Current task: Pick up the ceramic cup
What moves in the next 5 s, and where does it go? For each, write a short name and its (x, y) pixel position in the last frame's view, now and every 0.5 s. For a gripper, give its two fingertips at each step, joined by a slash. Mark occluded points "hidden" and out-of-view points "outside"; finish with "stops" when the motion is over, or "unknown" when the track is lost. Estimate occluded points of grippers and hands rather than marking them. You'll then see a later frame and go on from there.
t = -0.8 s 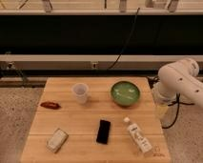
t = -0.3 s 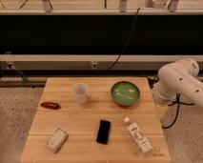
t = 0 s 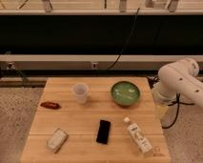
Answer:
robot's right gripper: (157, 118)/(151, 95) (157, 118)/(151, 95) (153, 115)/(146, 92) (141, 110)/(133, 88) (131, 105)/(121, 85) (125, 102)/(115, 83) (119, 100)/(107, 81) (115, 98)/(102, 80) (112, 97)/(97, 80) (107, 97)/(92, 81) (105, 98)/(89, 83)

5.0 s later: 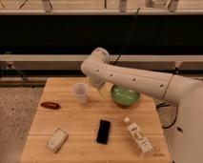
robot's right gripper: (105, 98)/(89, 83) (103, 99)/(88, 86) (101, 101)/(86, 89) (100, 104)/(84, 92) (99, 105)/(83, 94) (98, 106)/(83, 96) (98, 106)/(83, 96) (99, 107)/(83, 97) (99, 107)/(83, 97) (99, 107)/(83, 98) (96, 106)/(86, 100)

